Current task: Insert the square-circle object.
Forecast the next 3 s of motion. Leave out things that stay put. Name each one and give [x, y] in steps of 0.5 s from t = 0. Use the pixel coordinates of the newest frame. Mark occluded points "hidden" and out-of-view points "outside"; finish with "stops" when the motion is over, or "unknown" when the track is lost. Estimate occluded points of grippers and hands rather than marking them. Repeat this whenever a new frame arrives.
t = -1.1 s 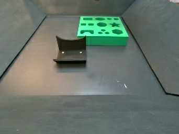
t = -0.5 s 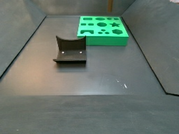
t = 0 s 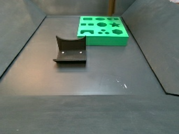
brown square-circle peg: [112, 3] [113, 4] [114, 5] [114, 5] [114, 5] [114, 6] [115, 8]

